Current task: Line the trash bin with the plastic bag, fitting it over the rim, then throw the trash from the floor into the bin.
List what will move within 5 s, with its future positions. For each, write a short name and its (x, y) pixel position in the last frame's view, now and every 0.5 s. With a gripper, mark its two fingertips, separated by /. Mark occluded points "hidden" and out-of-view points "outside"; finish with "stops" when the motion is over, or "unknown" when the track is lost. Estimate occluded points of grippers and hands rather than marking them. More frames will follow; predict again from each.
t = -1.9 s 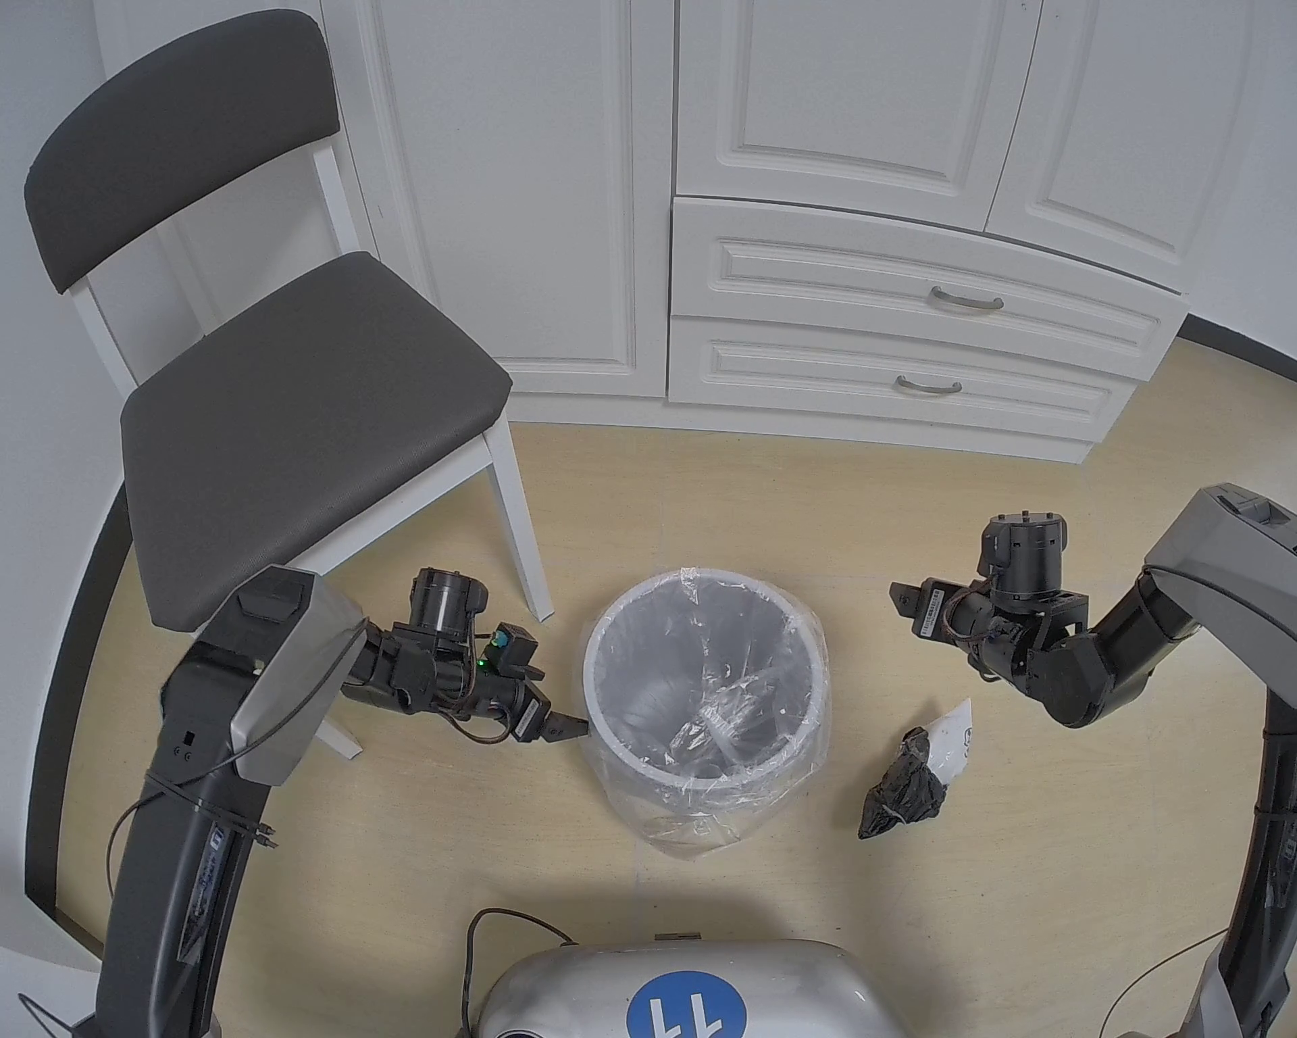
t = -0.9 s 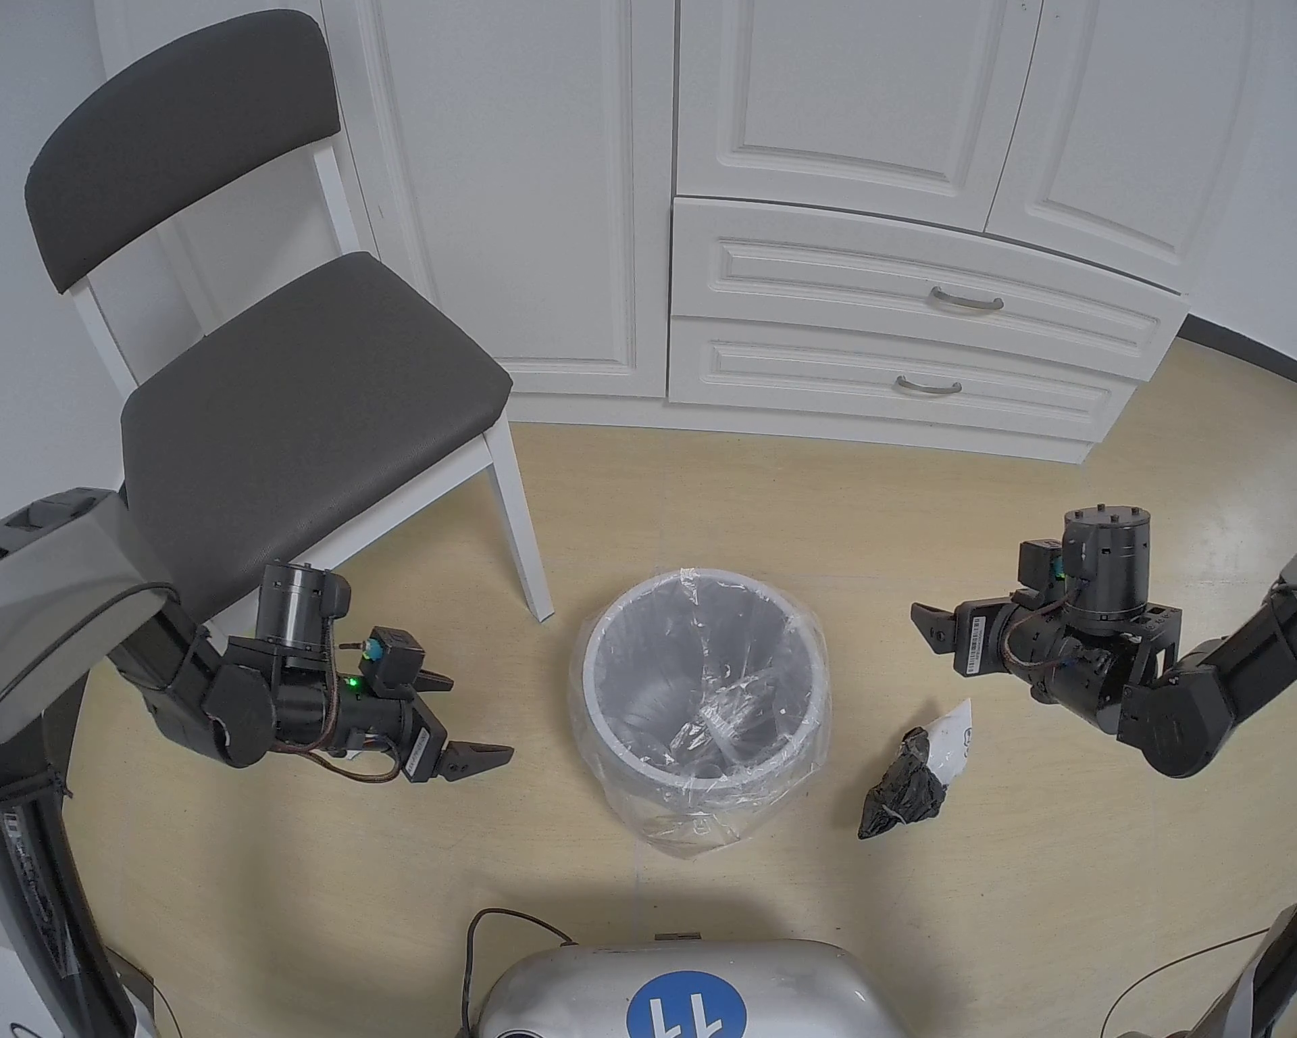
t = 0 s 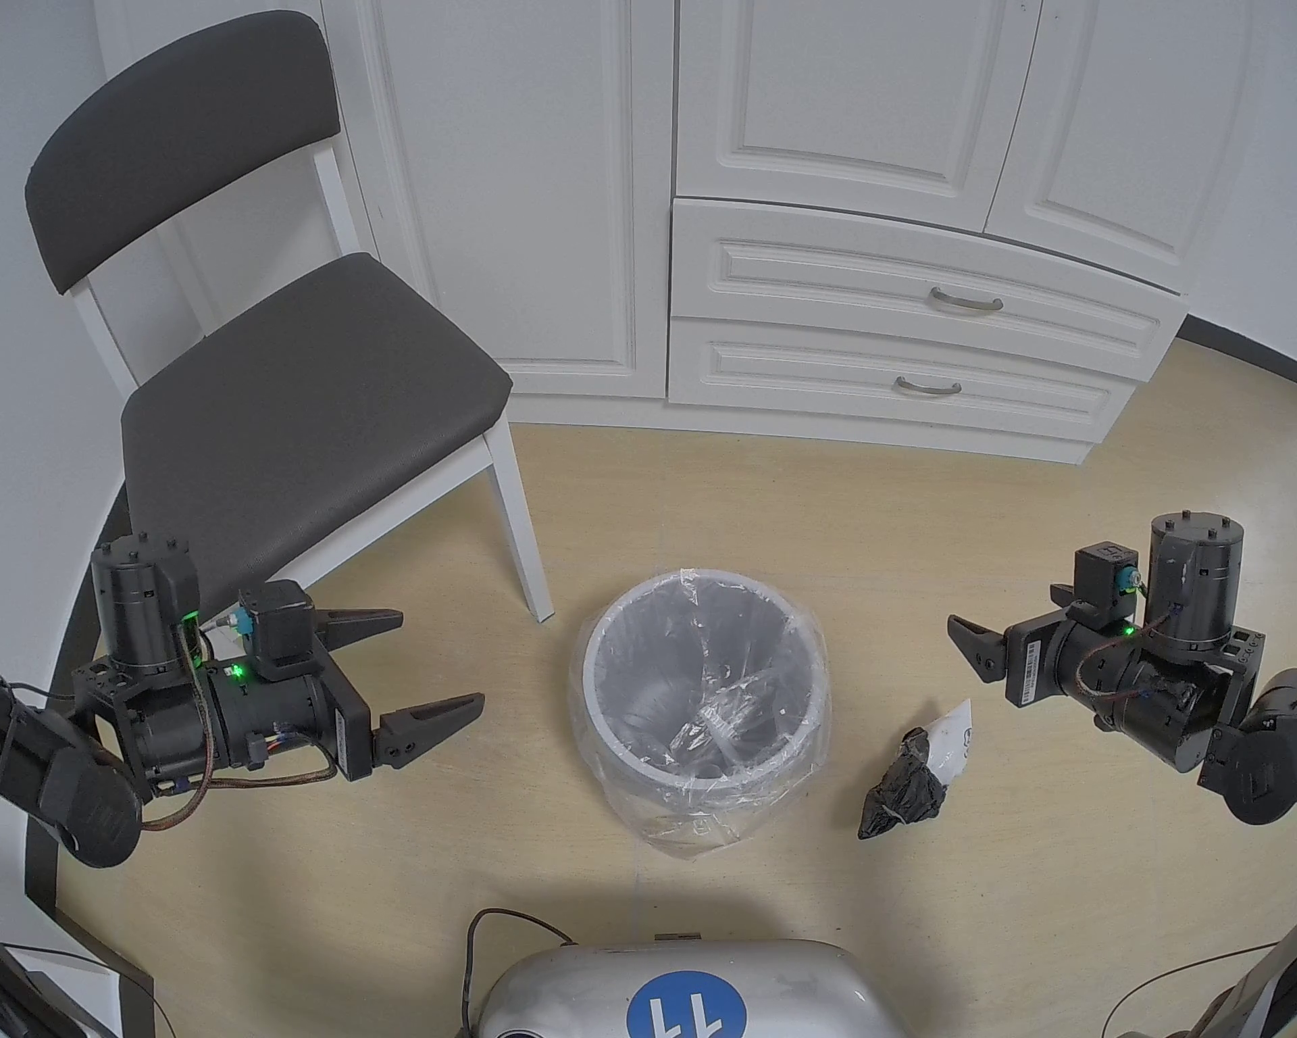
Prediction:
robot's left gripper: (399, 619)/(478, 698) (344, 586)/(445, 640) (316, 578)/(424, 613) (295, 551)/(403, 578) (285, 534)/(393, 560) (286, 531)/(394, 558) (298, 525)/(406, 551) (312, 530)/(421, 558) (311, 523)/(421, 549) stops
robot's right gripper: (956, 621)/(1052, 592) (997, 609)/(1095, 579) (1011, 562)/(1106, 552) (986, 596)/(1077, 583) (941, 613)/(1027, 616) (938, 667)/(1014, 672) (920, 717)/(992, 720) (910, 723)/(979, 732) (901, 728)/(969, 741) (925, 761)/(945, 764) (938, 744)/(941, 745)

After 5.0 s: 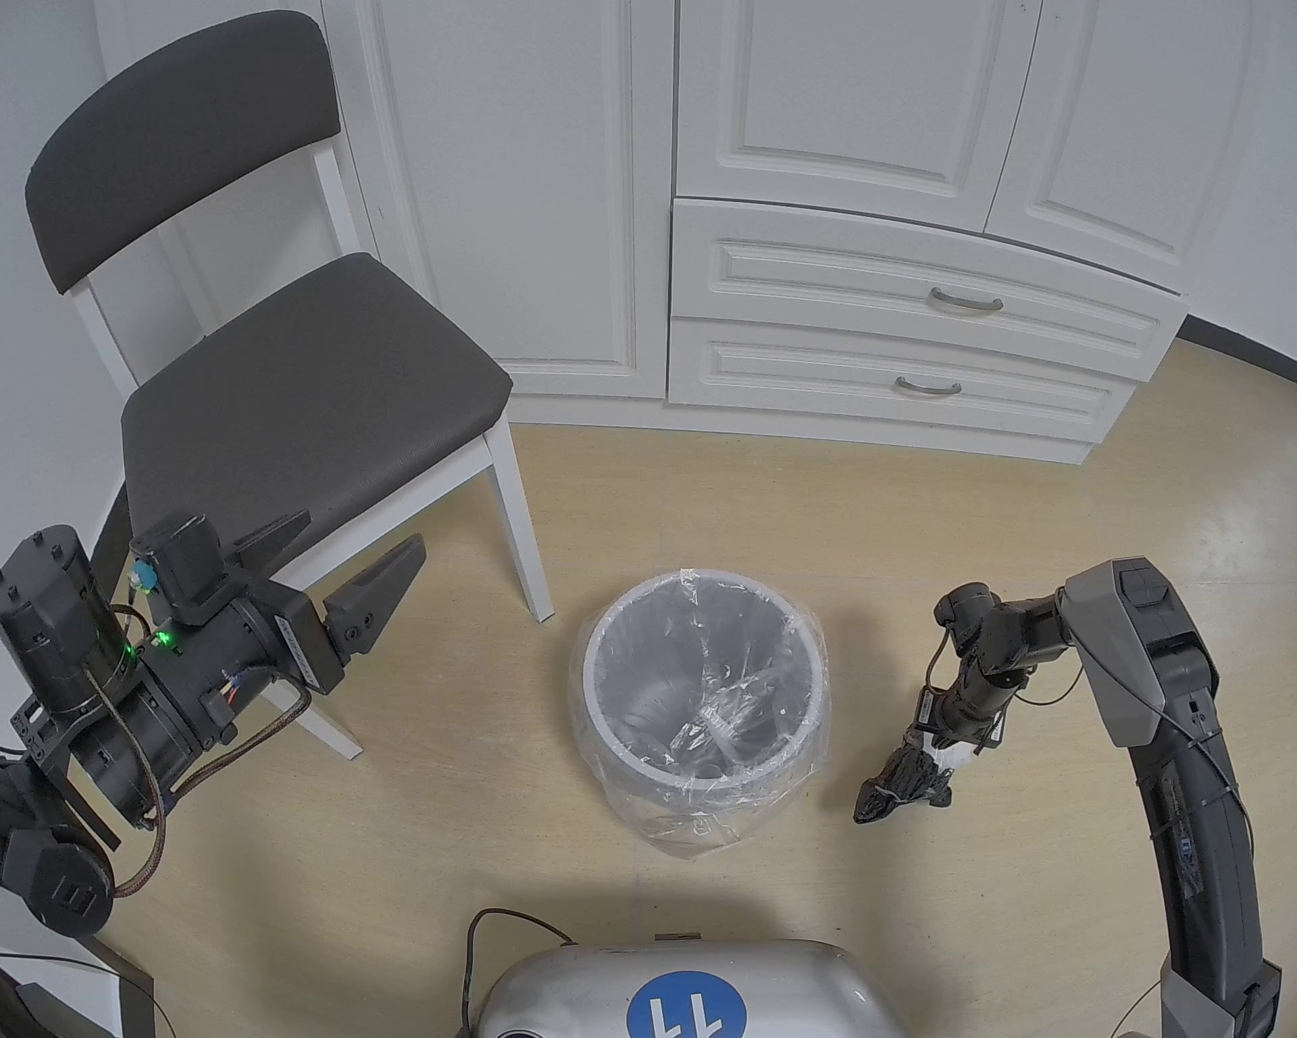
crumpled black and white plastic bag: (918, 766) (928, 722) (914, 726) (900, 741) (906, 746) (907, 752) (909, 757) (910, 762) (924, 730) (954, 655) (967, 574)
robot's left gripper: (306, 516)/(415, 541) (303, 512)/(412, 537) (294, 501)/(404, 525) (290, 495)/(400, 519) (291, 495)/(400, 519) (300, 504)/(409, 530) (309, 504)/(420, 530) (307, 497)/(418, 523) (305, 497)/(417, 522) (305, 494)/(416, 519) (297, 484)/(408, 508)
robot's right gripper: (938, 744)/(941, 745) (949, 702)/(953, 704) (975, 622)/(979, 624) (979, 574)/(982, 577) (932, 612)/(988, 636) (902, 679)/(969, 688) (885, 753)/(952, 751) (905, 762)/(924, 760) (926, 742)/(929, 742) (959, 652)/(962, 652) (977, 566)/(981, 567)

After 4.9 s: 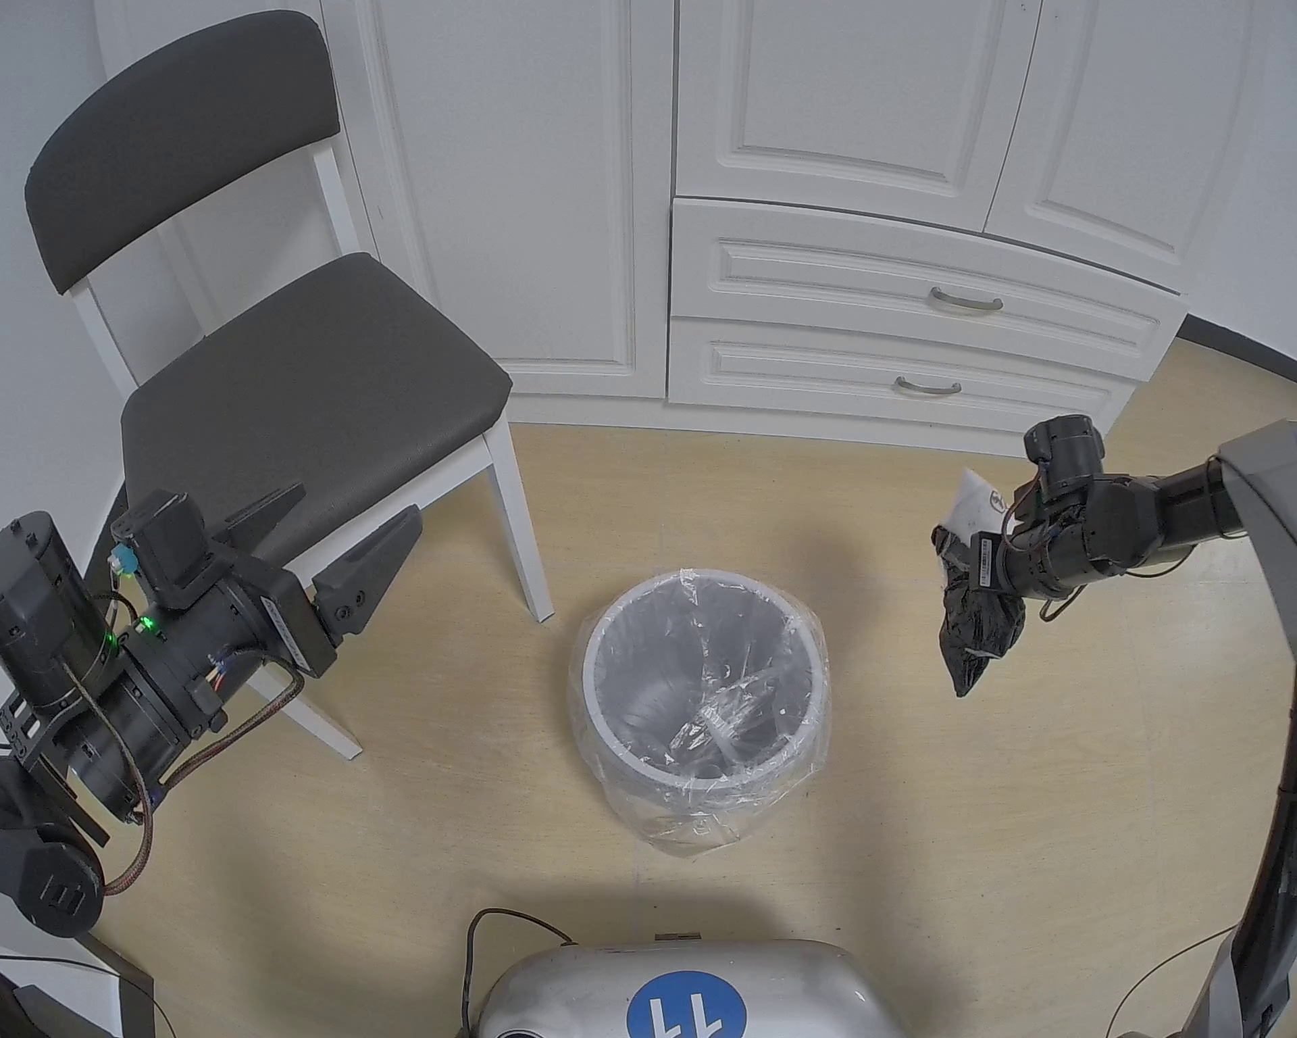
crumpled black and white plastic bag: (975, 582) (934, 541) (882, 511) (832, 524) (779, 541) (730, 575) (708, 622) (705, 645) (706, 658) stops
robot's left gripper: (299, 488)/(411, 512) (289, 471)/(400, 493) (285, 463)/(396, 483) stops
robot's right gripper: (975, 582)/(979, 583) (932, 540)/(937, 540) (880, 509)/(885, 509) (849, 499)/(854, 499) (774, 543)/(779, 542) (721, 579)/(726, 579) (702, 626)/(706, 626) (694, 644)/(698, 643) (698, 663)/(703, 663) (702, 672)/(707, 672) (706, 672)/(710, 672)

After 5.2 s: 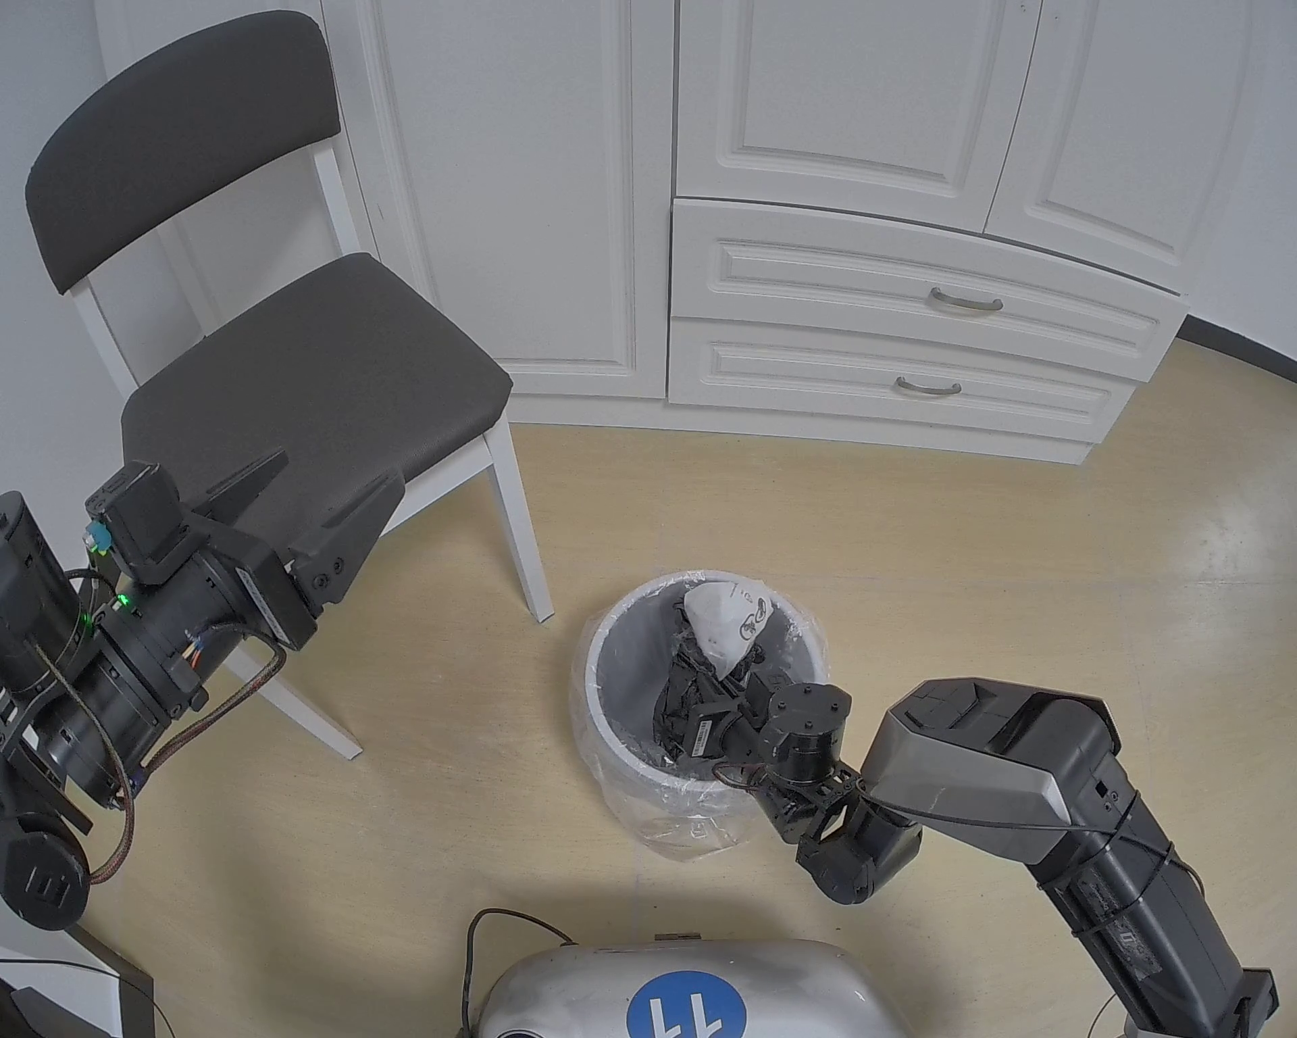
robot's left gripper: (282, 456)/(393, 475) (282, 455)/(392, 474) (281, 455)/(391, 474) (280, 455)/(390, 473) (281, 456)/(392, 475) (289, 470)/(400, 491) (322, 548)/(434, 591) (340, 596)/(451, 639) (269, 543)/(385, 578) (147, 461)/(253, 485) outside/(62, 426)
robot's right gripper: (703, 673)/(712, 672) (664, 675)/(749, 665) (669, 663)/(756, 654) (664, 679)/(753, 664) (664, 684)/(752, 667) (696, 660)/(788, 633) (813, 629)/(904, 593) (858, 590)/(953, 561) (966, 542)/(1062, 538) (1102, 405)/(1195, 425) (1271, 391)/outside

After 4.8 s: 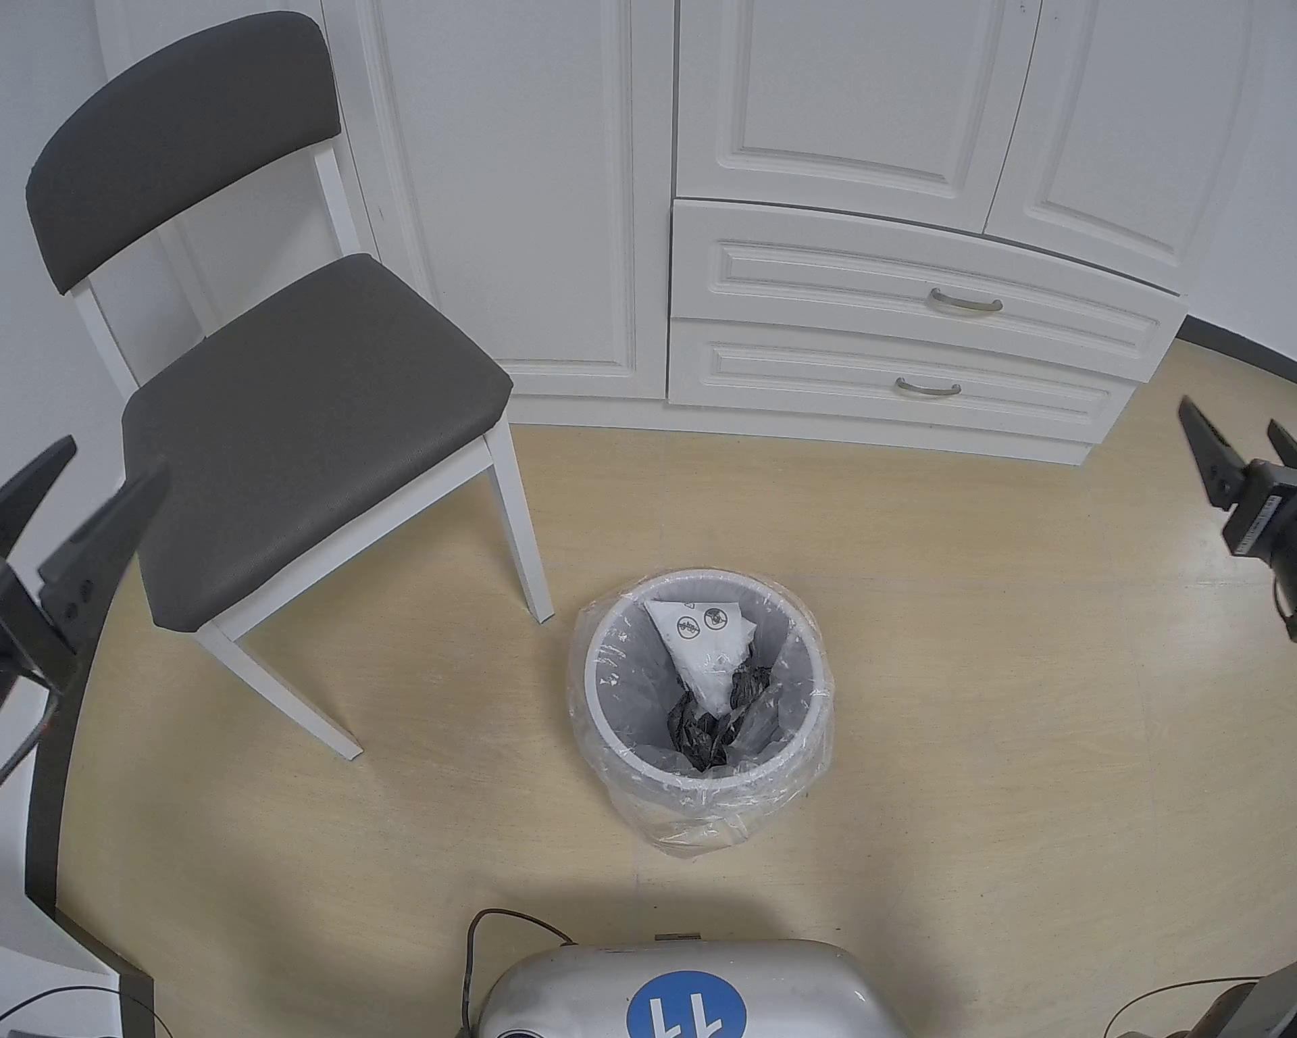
robot's left gripper: (67, 444)/(155, 463) outside outside outside outside outside outside outside/(38, 844) (43, 857)/(137, 906) (61, 873)/(156, 923) (61, 873)/(156, 923)
robot's right gripper: (1191, 402)/(1273, 426) outside outside outside outside outside outside outside (1261, 830)/outside (1227, 863)/(1293, 820) (1204, 890)/(1280, 820)

